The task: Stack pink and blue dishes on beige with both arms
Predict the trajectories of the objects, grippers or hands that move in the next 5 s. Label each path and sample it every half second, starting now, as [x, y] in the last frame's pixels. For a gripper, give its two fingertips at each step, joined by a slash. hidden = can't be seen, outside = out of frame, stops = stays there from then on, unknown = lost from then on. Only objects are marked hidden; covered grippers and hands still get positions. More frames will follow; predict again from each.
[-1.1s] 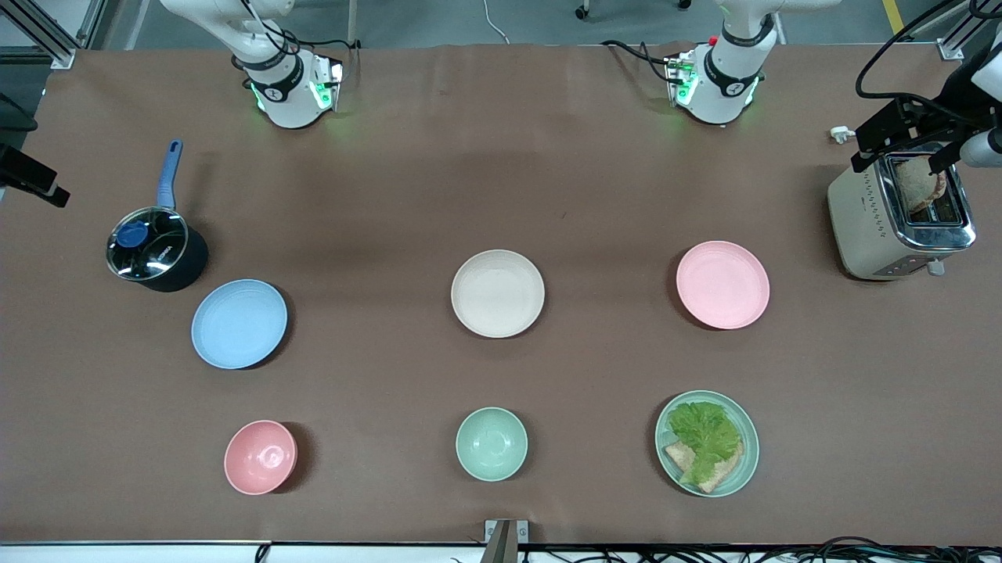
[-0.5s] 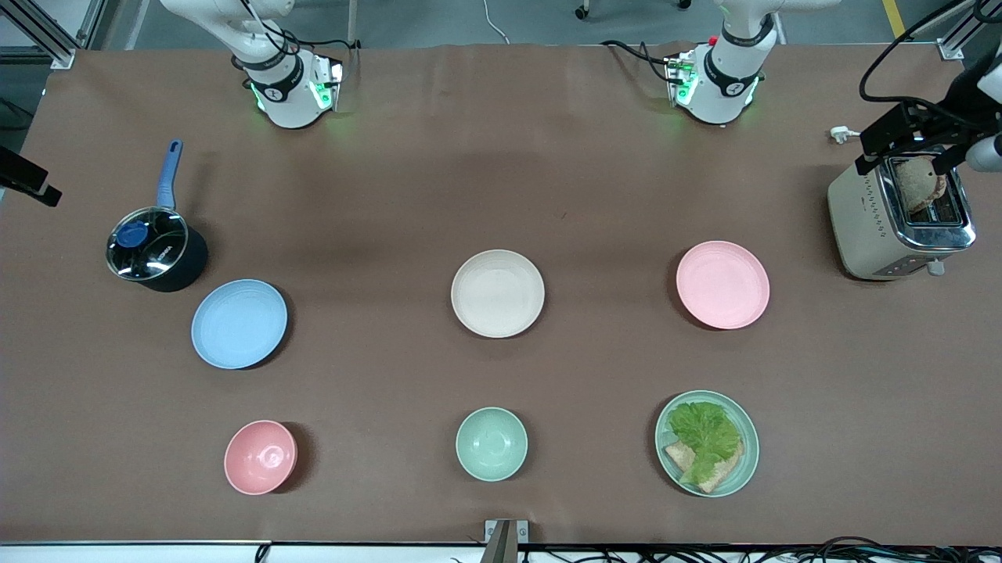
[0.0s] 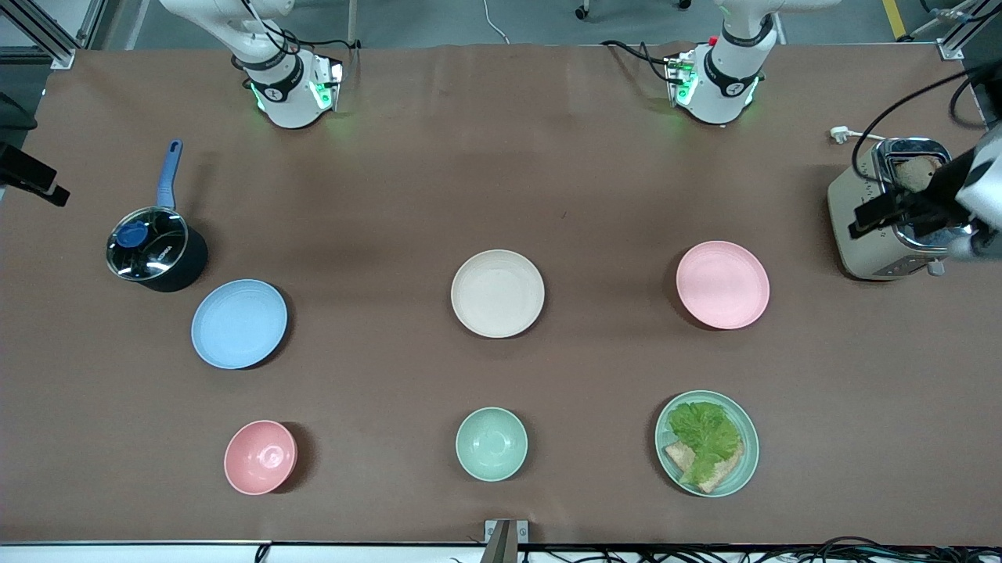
pink plate: [722, 285] [722, 285] [722, 285] [722, 286] [708, 291] [623, 282] [572, 285] [523, 289] [498, 291] stops
blue plate: [240, 324] [240, 324] [240, 324] [240, 324] [240, 324] [240, 324] [243, 319] [247, 314] [317, 303] [425, 288] [493, 275]
robot's left gripper: [853, 232]/[912, 231] [797, 276]/[842, 280] [759, 284]/[795, 289] [747, 287]/[764, 289] [763, 297]/[765, 298] [674, 286]/[676, 287] [567, 274]/[569, 275] [537, 288]/[541, 288] [548, 291]/[580, 292] [694, 284]/[746, 287] [815, 228]/[881, 231]
robot's right gripper: outside/[64, 200] outside/[64, 200] [55, 242]/[113, 245] [149, 299]/[192, 293] [177, 317]/[208, 306] [197, 320]/[217, 313] [206, 319]/[207, 318] [166, 309]/[168, 309] [265, 293]/[267, 293] [403, 278]/[405, 278] [450, 269]/[452, 269]

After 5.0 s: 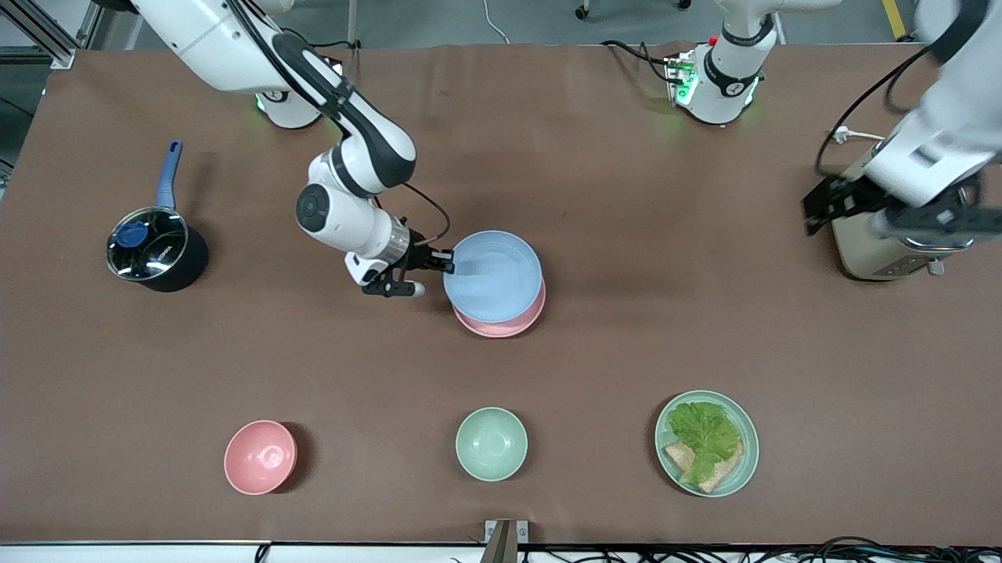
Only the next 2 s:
robot's left gripper: [809, 232]/[874, 235] [882, 166]/[959, 168] [888, 172]/[961, 173] [879, 170]/[950, 172] [876, 169]/[947, 171]
robot's right gripper: [449, 269]/[451, 269] [454, 270]/[456, 270] [452, 274]/[458, 274] [411, 288]/[441, 289] [218, 285]/[262, 293]

